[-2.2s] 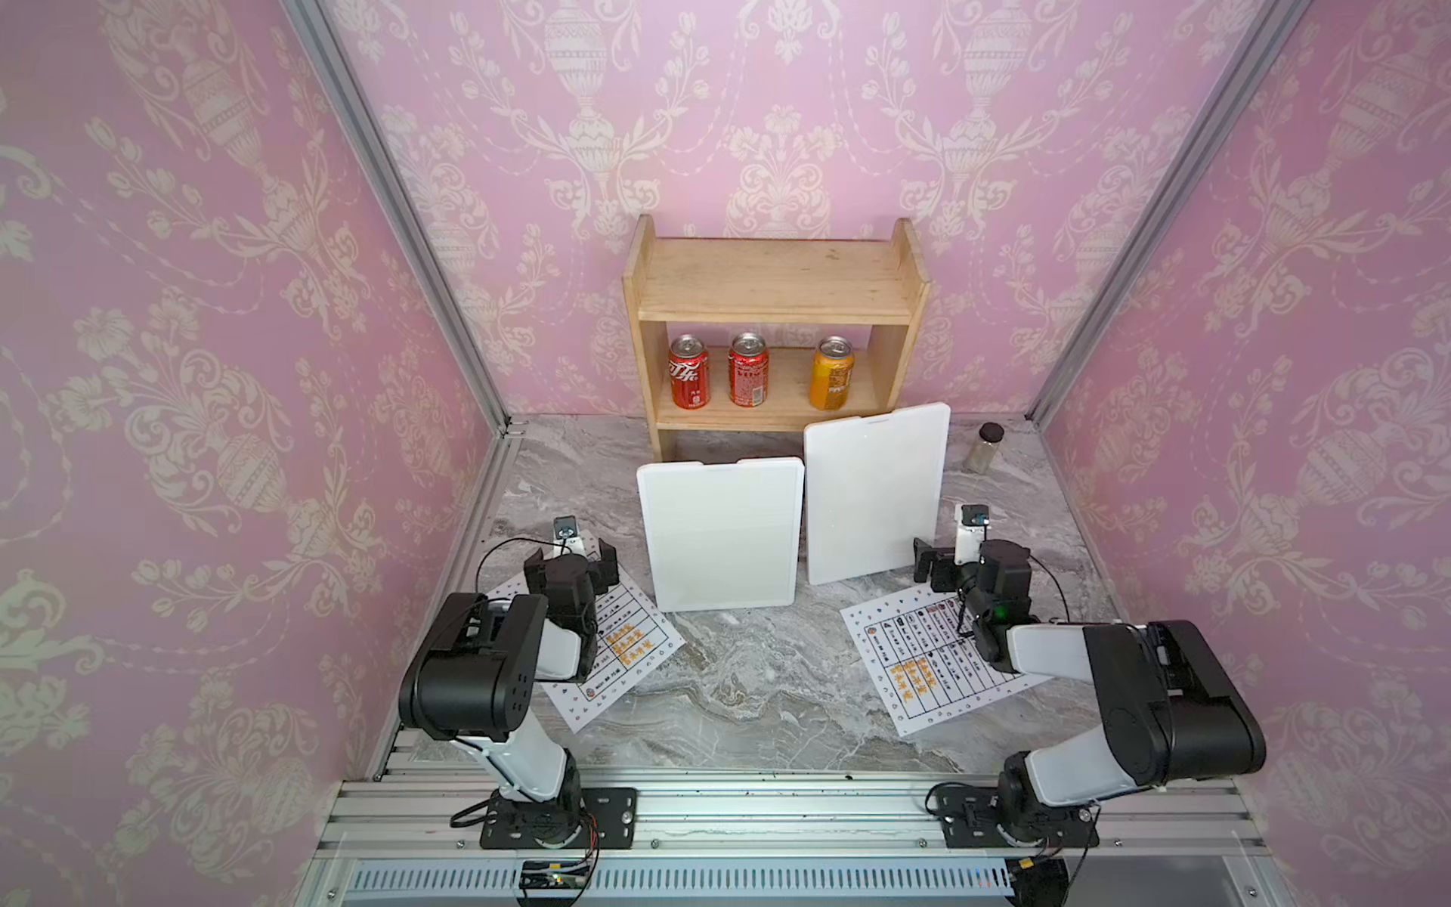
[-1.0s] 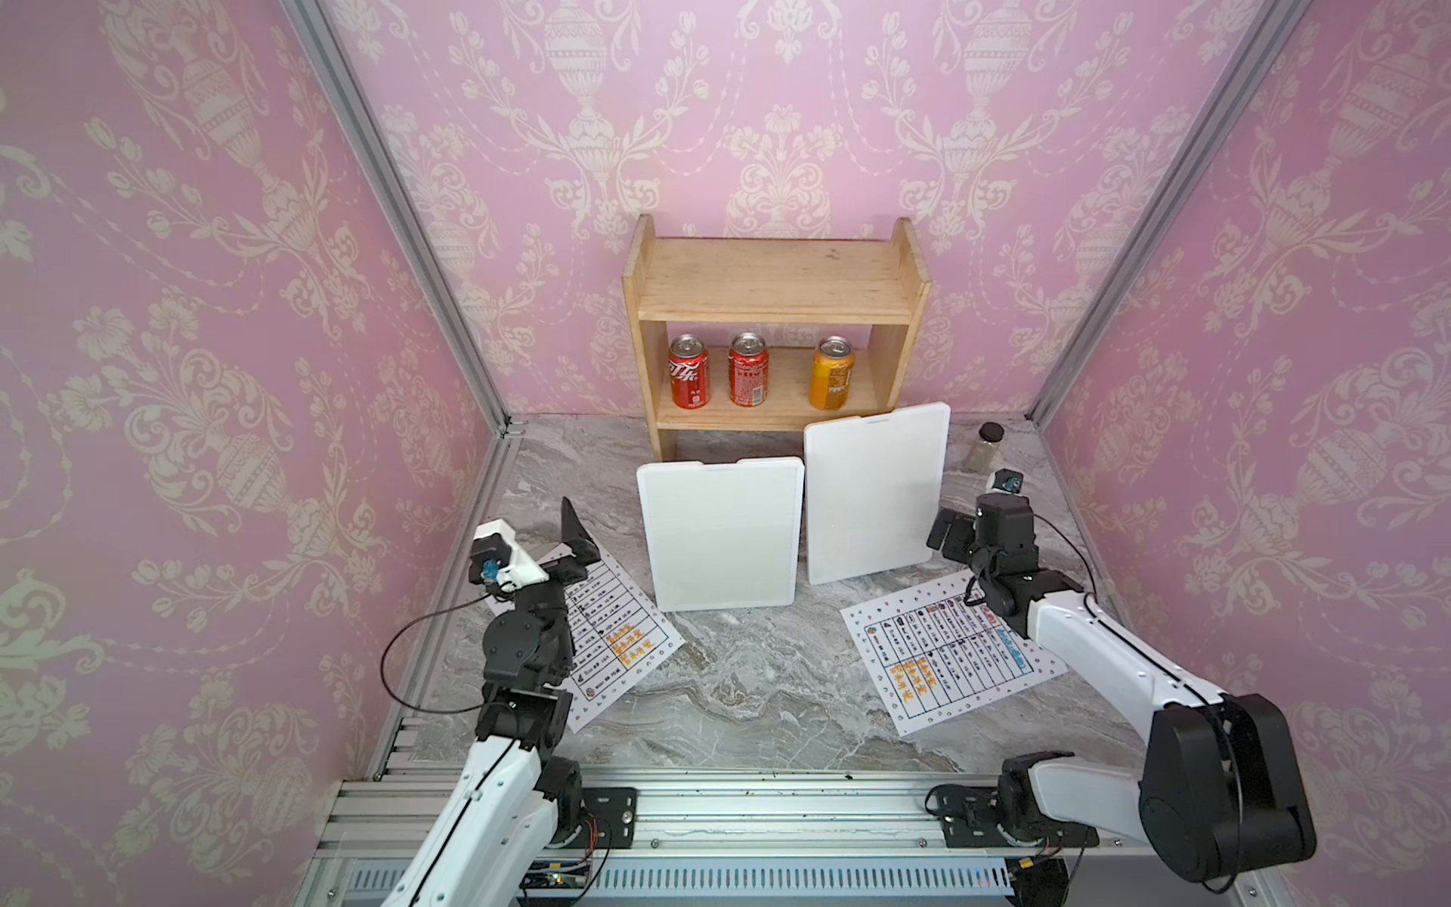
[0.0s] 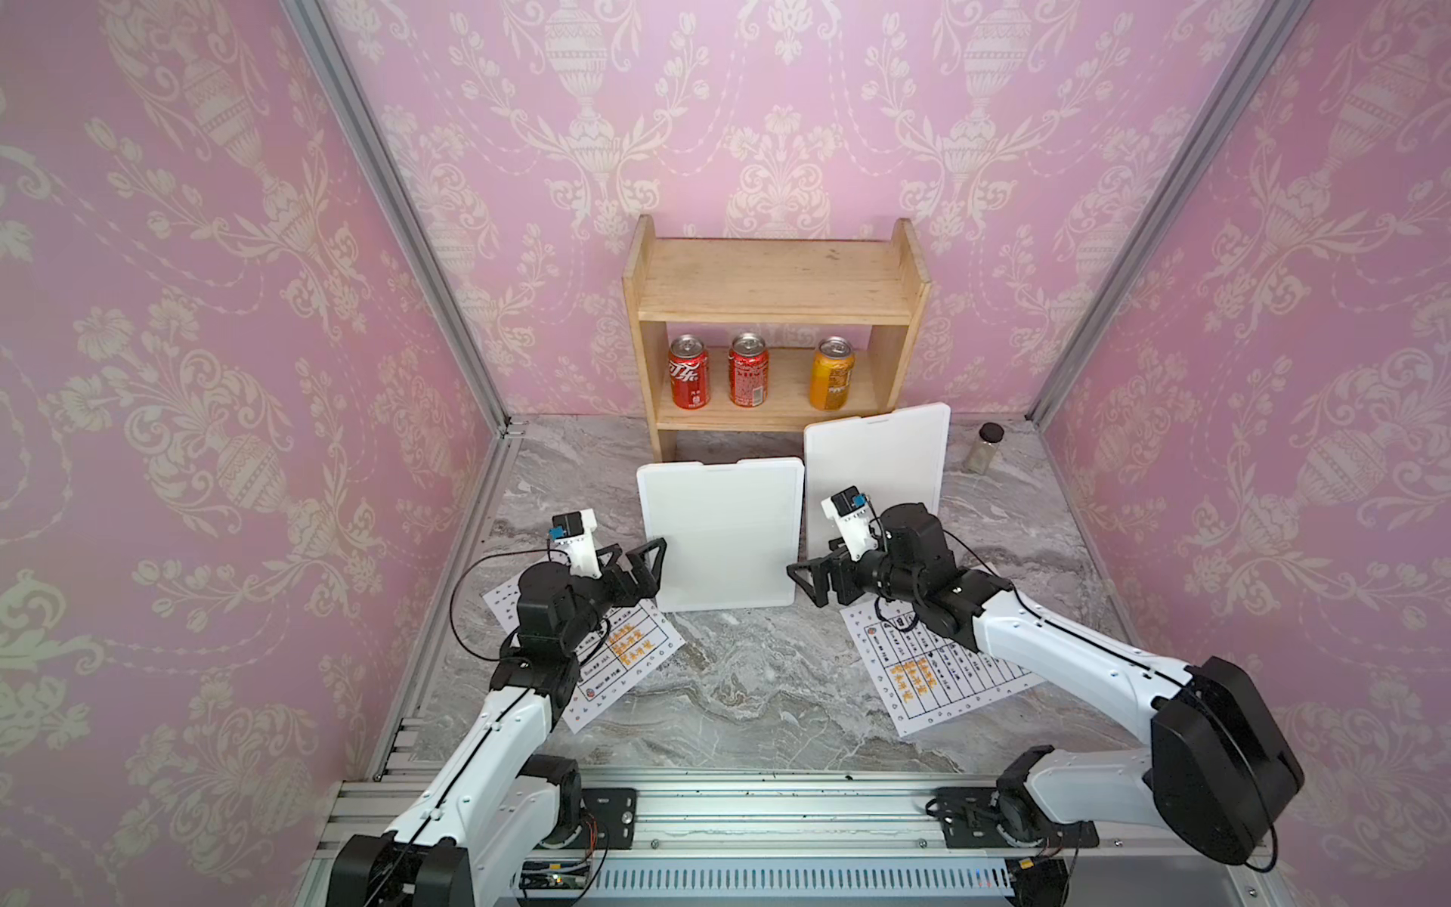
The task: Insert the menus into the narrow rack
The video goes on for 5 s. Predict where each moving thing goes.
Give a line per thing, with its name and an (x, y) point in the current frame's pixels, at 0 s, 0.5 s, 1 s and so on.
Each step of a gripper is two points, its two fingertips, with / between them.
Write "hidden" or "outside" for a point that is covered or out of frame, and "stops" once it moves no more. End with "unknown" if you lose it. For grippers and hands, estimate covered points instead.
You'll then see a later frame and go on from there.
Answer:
white narrow rack: (723, 533) (721, 531) (721, 531) (721, 531) (730, 538) (750, 555) (776, 577) stops
robot's left gripper: (621, 546)/(664, 542) (646, 544)/(682, 545) (654, 547)/(687, 551) (657, 558)/(690, 559) (660, 557)/(693, 560) (688, 570)/(720, 577) (714, 600)/(747, 614) (649, 573)/(699, 578) (579, 581)/(636, 555) (547, 639)/(596, 593) (527, 723)/(573, 671)
robot's right gripper: (787, 568)/(827, 545) (762, 552)/(797, 528) (762, 561)/(796, 536) (760, 560)/(795, 534) (757, 562)/(790, 535) (782, 587)/(817, 558) (805, 608)/(843, 579) (818, 610)/(862, 586) (858, 599)/(914, 589) (861, 620)/(917, 611) (838, 649)/(890, 629)

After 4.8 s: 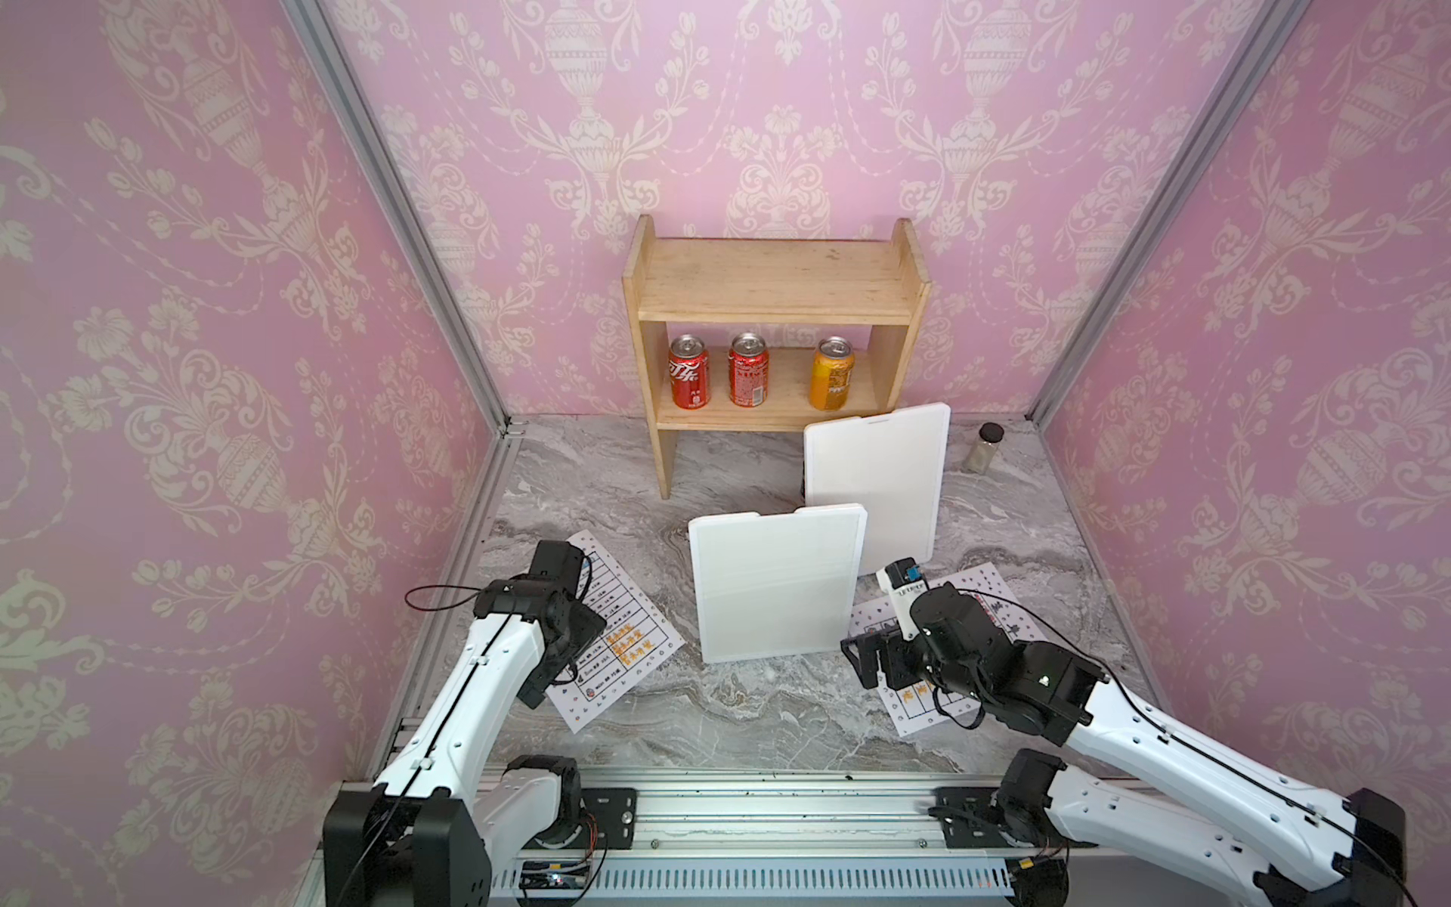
paper menu: (583, 628) (583, 628) (583, 628) (583, 626) (583, 626) (585, 621) (588, 615) (593, 604) (617, 576) (640, 548) (660, 536)
robot's left gripper: (536, 692)/(581, 641) (539, 700)/(583, 649) (543, 686)/(587, 639) (547, 672)/(592, 630) (532, 669)/(581, 629) (539, 677)/(586, 636) (538, 672)/(585, 632) (545, 646)/(589, 606) (577, 611)/(624, 580) (610, 579)/(657, 555) (627, 565)/(674, 545)

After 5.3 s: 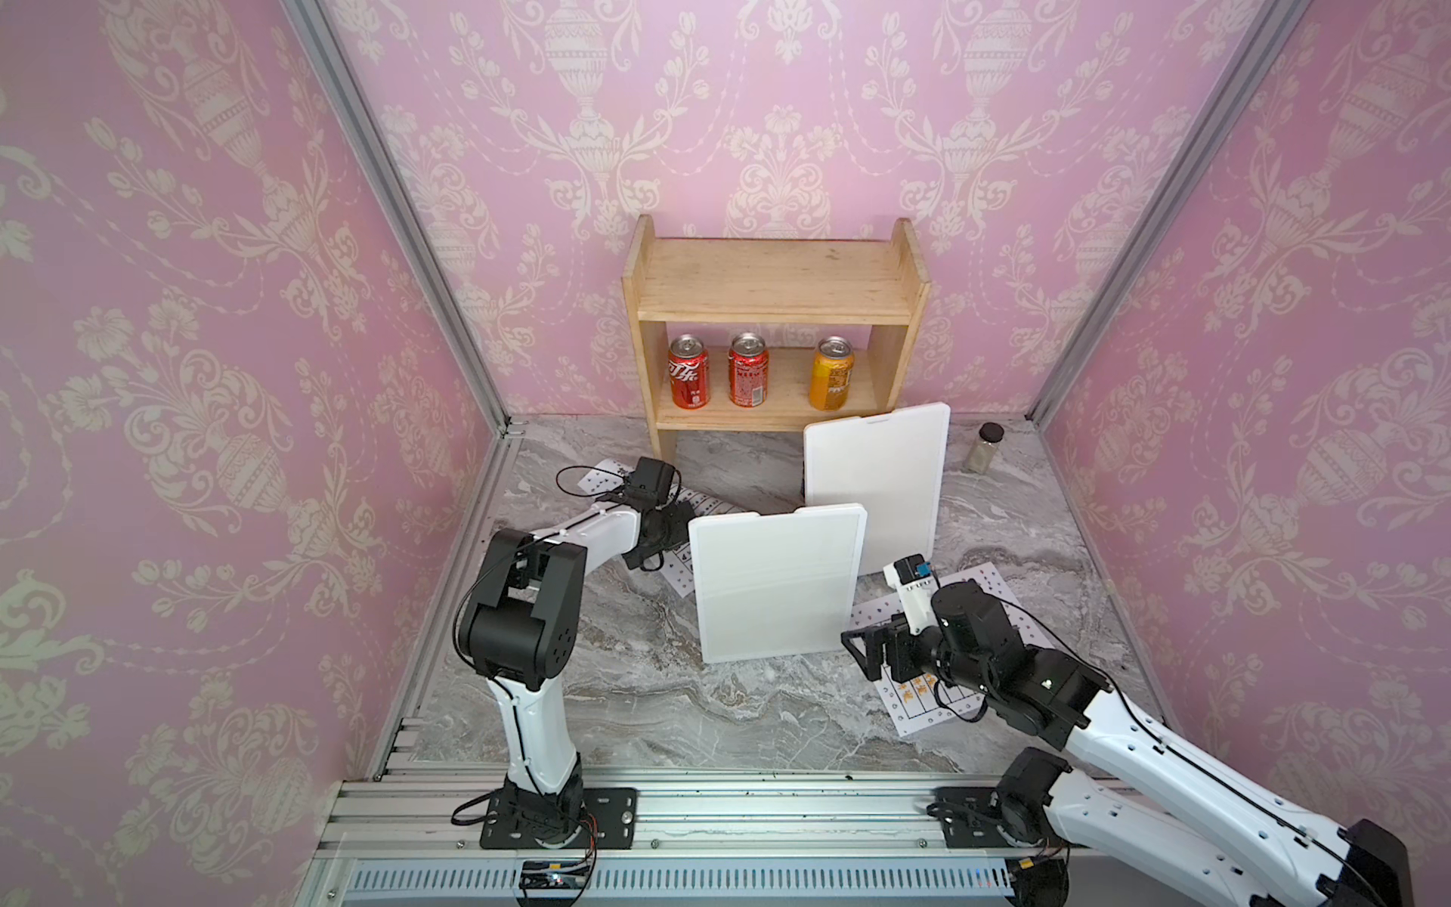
paper menu: (673, 528) (675, 532) (671, 546) (668, 562) (671, 565) (677, 558) (696, 537) (690, 525) stops
robot's left gripper: (647, 552)/(692, 529) (656, 544)/(697, 520) (638, 546)/(679, 518) (629, 559)/(672, 530) (610, 619)/(649, 578) (618, 594)/(652, 554) (627, 554)/(661, 516) (640, 533)/(672, 497) (646, 530)/(679, 494) (649, 513)/(680, 478) (658, 508)/(688, 475)

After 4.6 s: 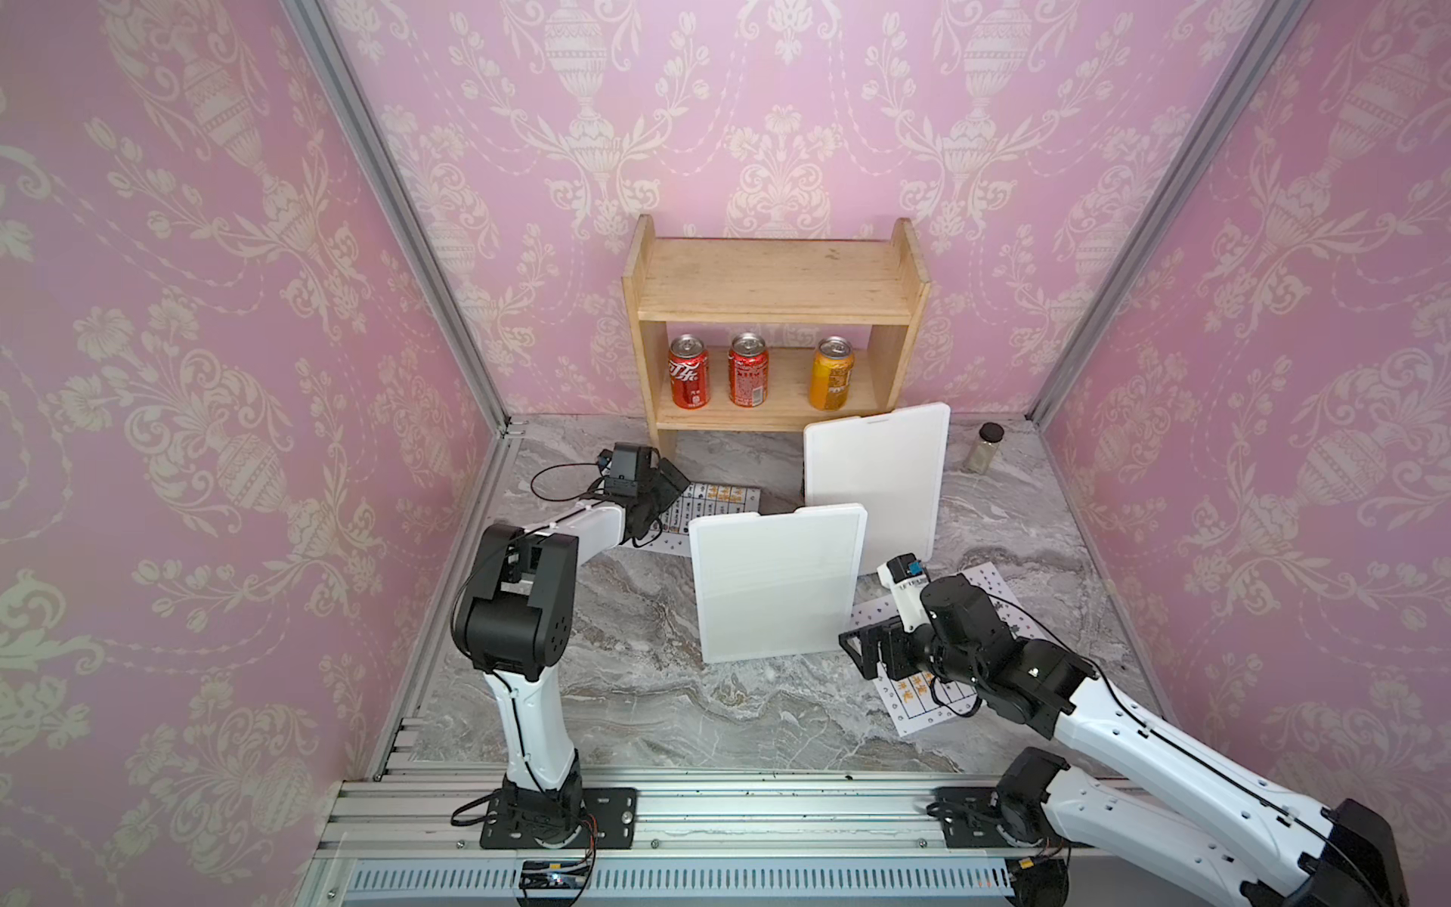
paper menu: (680, 519) (682, 517) (682, 523) (673, 525) (646, 483) (652, 434) (674, 377) (693, 372) stops
robot's left gripper: (649, 512)/(681, 477) (659, 507)/(689, 474) (661, 506)/(688, 482) (666, 504)/(674, 498) (639, 466)/(641, 464) (630, 427)/(633, 425) (650, 357)/(654, 357) (672, 369)/(676, 370) (687, 372)/(692, 374) stops
robot's right gripper: (840, 639)/(888, 624) (840, 640)/(888, 625) (840, 639)/(888, 624) (840, 639)/(889, 624) (832, 624)/(878, 606) (793, 578)/(828, 534) (747, 516)/(776, 468) (725, 483)/(746, 439) (705, 473)/(721, 438) (705, 454)/(711, 440) (695, 446)/(704, 432)

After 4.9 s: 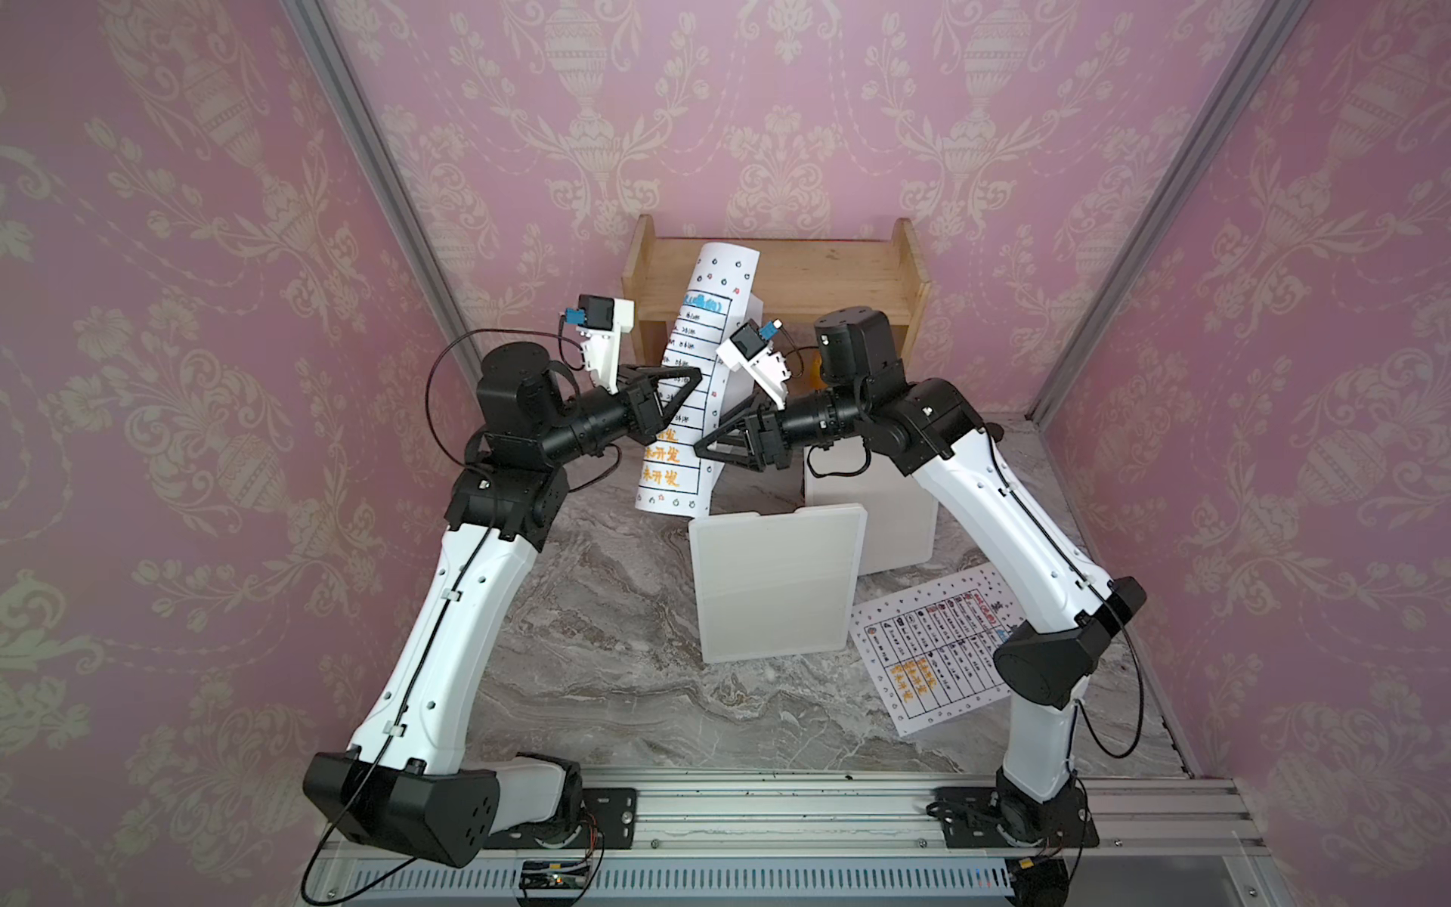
paper menu: (703, 381) (696, 374) (685, 379) (709, 373) (732, 367) (725, 352) (719, 346) (714, 354) (719, 383) (725, 382) (745, 385)
robot's left gripper: (691, 372)/(699, 374) (689, 373)/(698, 376) (663, 384)/(707, 396) (625, 463)/(655, 448) (638, 480)/(644, 457) (646, 464)/(630, 437) (656, 459)/(626, 428) (668, 454)/(634, 423) (665, 445)/(633, 416) (664, 398)/(633, 373) (676, 380)/(646, 357)
robot's right gripper: (696, 449)/(704, 435) (697, 425)/(700, 421) (701, 428)/(701, 428) (740, 428)/(741, 427) (741, 417)/(742, 417) (731, 399)/(732, 398) (728, 393)/(728, 392) (722, 405)/(722, 405) (740, 432)/(741, 431) (760, 444)/(761, 443) (766, 445)/(766, 445)

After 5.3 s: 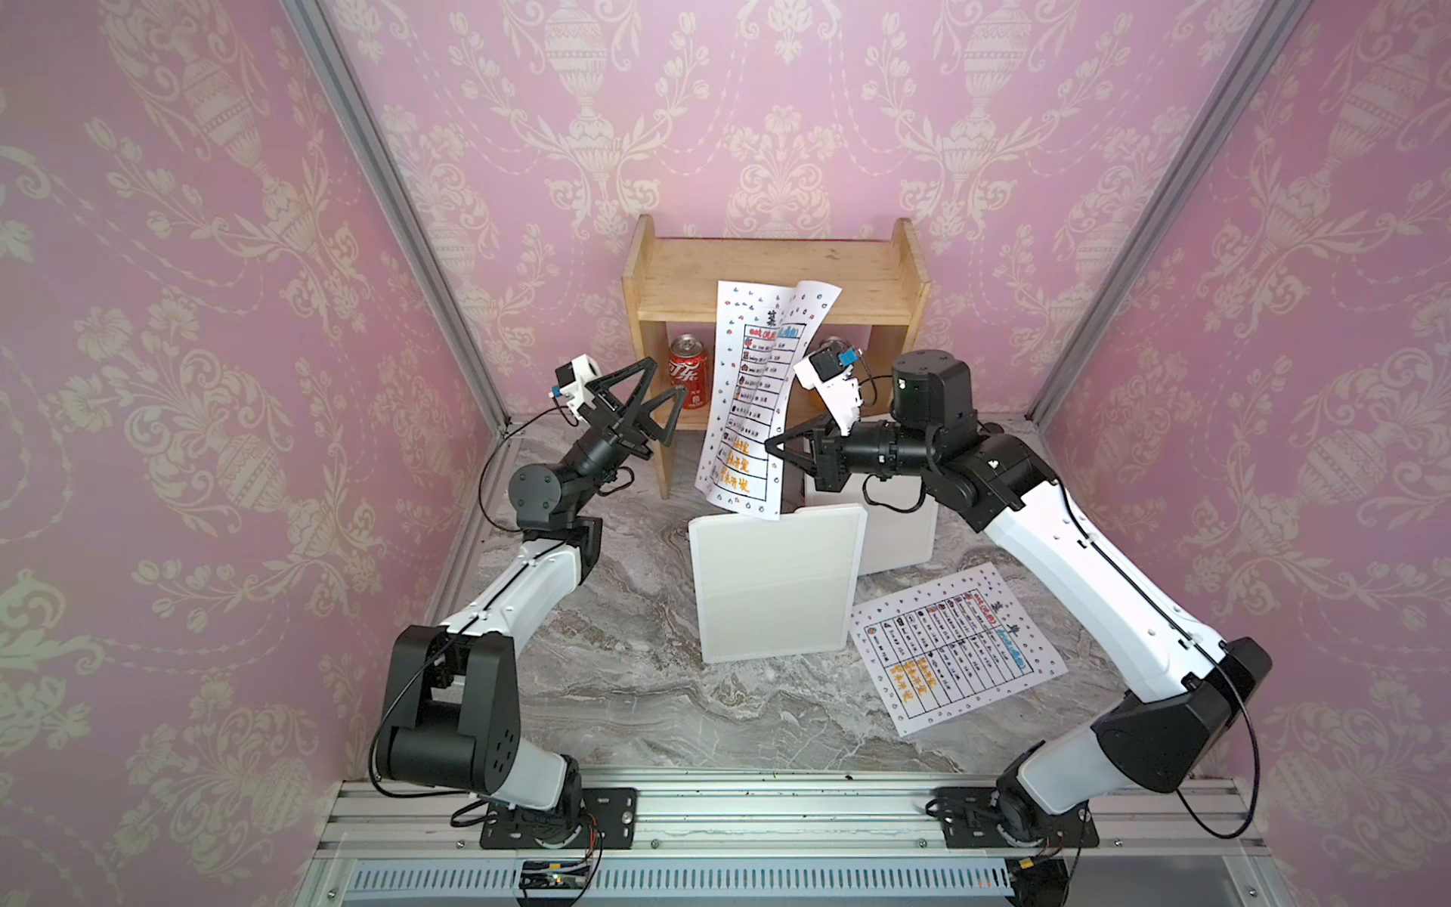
robot's left gripper: (681, 385)/(653, 362) (690, 404)/(668, 377) (702, 434)/(705, 408) (725, 433)/(728, 411) (733, 410)/(730, 397) (727, 410)/(726, 405) (729, 400)/(729, 400) (717, 395)/(717, 395) (704, 390)/(704, 390) (688, 371)/(688, 371) (686, 371)/(686, 371)

